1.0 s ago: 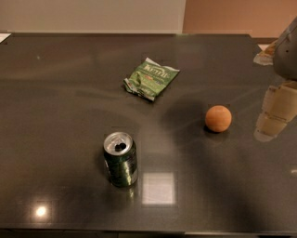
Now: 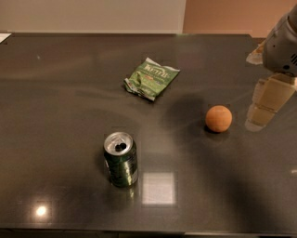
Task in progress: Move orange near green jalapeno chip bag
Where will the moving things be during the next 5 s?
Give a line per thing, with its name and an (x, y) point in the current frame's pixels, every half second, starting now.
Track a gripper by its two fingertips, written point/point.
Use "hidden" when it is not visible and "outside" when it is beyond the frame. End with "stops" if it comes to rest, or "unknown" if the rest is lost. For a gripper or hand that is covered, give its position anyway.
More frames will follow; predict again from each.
orange: (218, 119) (218, 119) (218, 119) (218, 119) (218, 119) (218, 118) (218, 118) (216, 114) (208, 103) (193, 90) (181, 83)
robot gripper: (252, 127)/(249, 59) (243, 125)/(242, 67) (237, 126)/(237, 74) (233, 130)/(232, 80) (228, 135)/(227, 86) (223, 136)/(222, 92) (219, 130)/(218, 100) (213, 123)/(213, 102) (206, 113)/(206, 91) (191, 99)/(191, 79) (180, 92)/(181, 72)

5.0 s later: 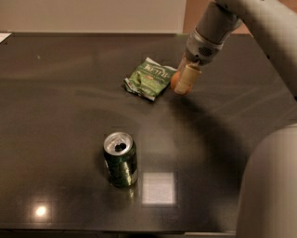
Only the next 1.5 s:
orange: (181, 83) (177, 83) stops
robot gripper: (180, 92)/(181, 72) (175, 92)/(176, 72) (174, 95)/(174, 69) (175, 99)/(174, 65)

